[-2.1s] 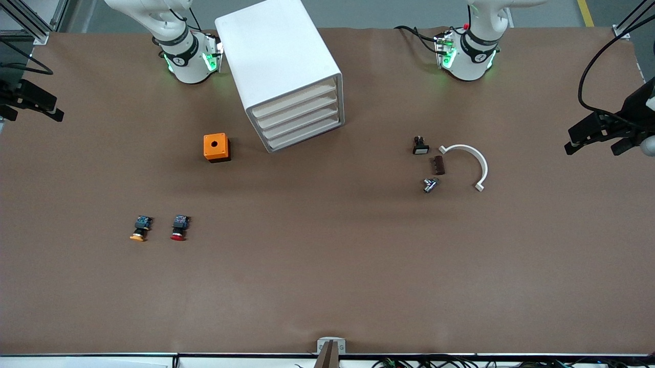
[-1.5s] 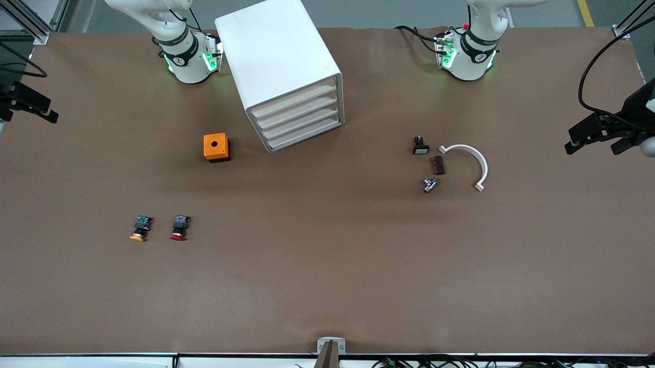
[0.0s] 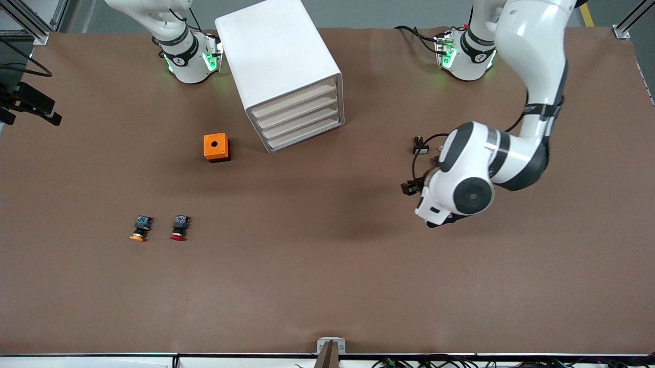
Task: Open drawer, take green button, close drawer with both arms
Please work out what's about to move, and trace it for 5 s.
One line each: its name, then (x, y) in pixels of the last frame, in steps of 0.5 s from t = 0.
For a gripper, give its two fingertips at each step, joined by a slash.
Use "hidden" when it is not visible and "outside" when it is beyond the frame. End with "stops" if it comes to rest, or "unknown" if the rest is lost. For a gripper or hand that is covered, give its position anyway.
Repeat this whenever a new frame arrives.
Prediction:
green push button: hidden hidden hidden hidden hidden hidden hidden hidden (311, 114) (317, 126) (323, 138)
white drawer: (290, 107) (290, 107) (290, 107) (290, 107) (290, 107) (290, 107) (290, 109) (292, 111) (293, 114) (300, 125) (306, 137)
robot's left gripper: (410, 183)/(438, 173) (358, 179)/(379, 159) (339, 161)/(348, 136) (337, 148)/(338, 129) (331, 129)/(331, 119) (328, 116)/(328, 107) (324, 107)/(324, 102) (324, 105)/(324, 103) (330, 118)/(330, 116) (341, 136)/(341, 134) (343, 144)/(343, 140)

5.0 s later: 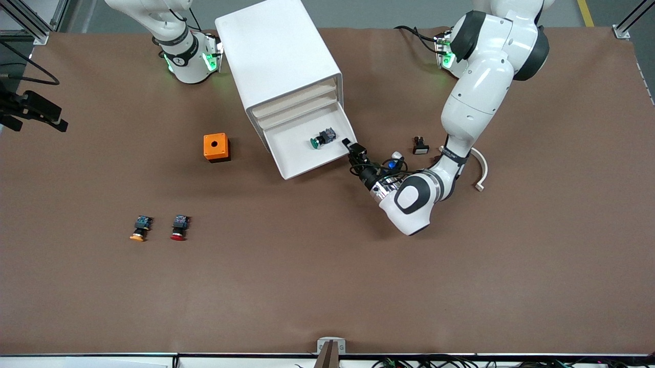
robot's left gripper: (343, 144)/(343, 140) (346, 164)/(351, 146) (351, 185)/(367, 161) (381, 188)/(405, 169) (387, 212)/(410, 193) (376, 228)/(399, 208) (376, 236)/(396, 216) stops
robot's right gripper: (23, 128)/(65, 128) (43, 154)/(81, 155) (53, 157)/(90, 161) (98, 143)/(128, 157) (136, 134)/(165, 153) (190, 125)/(216, 148) (232, 119)/(254, 143) (269, 117)/(289, 140) (286, 119)/(305, 142) (294, 123)/(312, 145) (297, 128)/(315, 150)

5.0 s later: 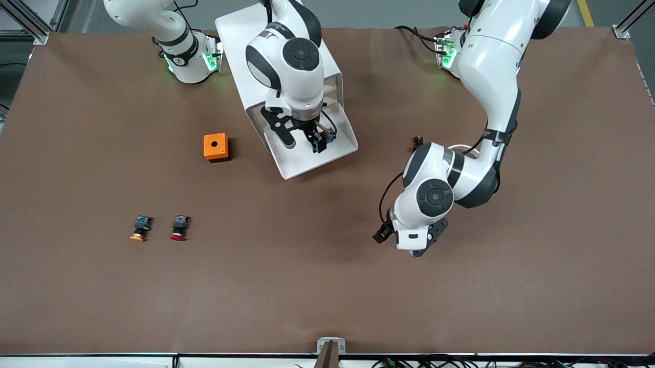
robot's right gripper: (297, 128)/(315, 150) (300, 129)/(317, 150) (302, 128)/(318, 150) (301, 128)/(318, 150) (301, 129)/(318, 150) (302, 129)/(318, 150) (304, 130)/(320, 152) (313, 129)/(329, 150) (316, 128)/(331, 148) (318, 128)/(332, 147) (322, 134)/(328, 143)

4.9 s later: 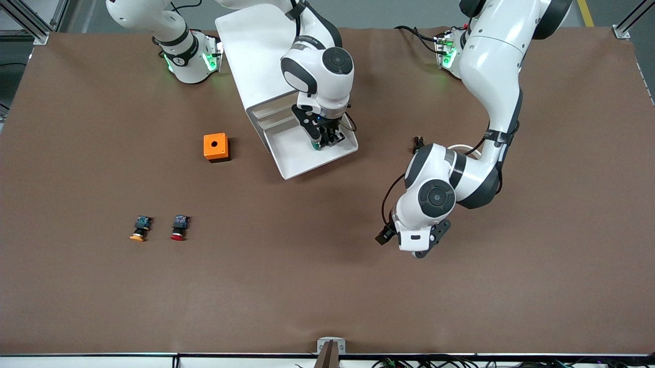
green push button: (323, 138) (323, 142) (316, 144) (298, 148) (265, 161) (232, 190) (216, 206) (217, 212) (219, 217) stops
white drawer: (306, 137) (306, 137) (306, 137) (306, 137) (306, 137) (306, 137) (306, 137) (302, 129) (297, 122) (293, 113) (291, 110)
robot's left gripper: (383, 235)/(402, 214) (383, 235)/(402, 214) (383, 235)/(402, 214) (379, 233)/(398, 213) (363, 224)/(384, 205) (333, 201)/(356, 186) (318, 187)/(342, 174) (306, 174)/(330, 163) (297, 162)/(321, 151) (285, 147)/(308, 136) (281, 140)/(304, 129)
robot's right gripper: (321, 133)/(329, 144) (321, 136)/(328, 145) (310, 138)/(317, 148) (292, 141)/(301, 151) (261, 153)/(272, 161) (228, 180)/(241, 186) (213, 198)/(225, 202) (209, 206)/(220, 209) (214, 212)/(225, 215) stops

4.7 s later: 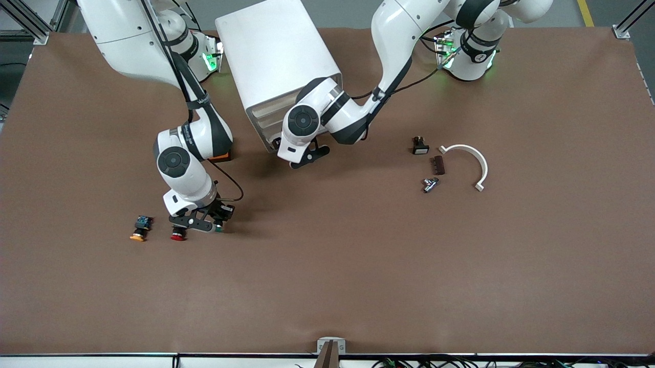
robot's left gripper: (282, 143)/(305, 132) (281, 140)/(304, 129) (287, 154)/(310, 141) (300, 177)/(323, 161) (312, 191)/(334, 173) (373, 191)/(402, 175) (477, 170)/(512, 162) (534, 149)/(569, 146) (524, 152)/(559, 150) (543, 157)/(580, 155) (565, 148)/(604, 145)
robot's right gripper: (213, 216)/(224, 219) (213, 216)/(224, 219) (214, 216)/(225, 219) (209, 219)/(220, 222) (203, 223)/(214, 226) (205, 223)/(216, 226) (199, 222)/(222, 227) (196, 220)/(222, 227) (175, 218)/(203, 222) (133, 204)/(164, 208) (89, 188)/(124, 190)

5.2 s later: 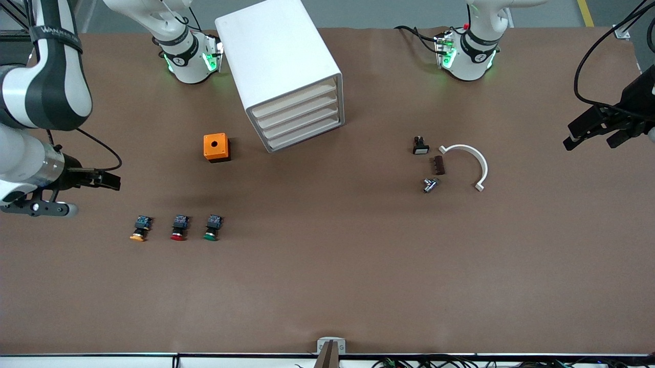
robot's left gripper: (567, 147)/(607, 145) (565, 151)/(605, 148) (562, 159)/(602, 157) stops
robot's right gripper: (80, 184)/(116, 186) (55, 164)/(92, 165) (45, 158)/(84, 158) (45, 157)/(84, 158) (44, 156)/(83, 159) (32, 154)/(73, 157) (23, 136)/(64, 141) (23, 129)/(64, 133) (21, 128)/(62, 132) stops

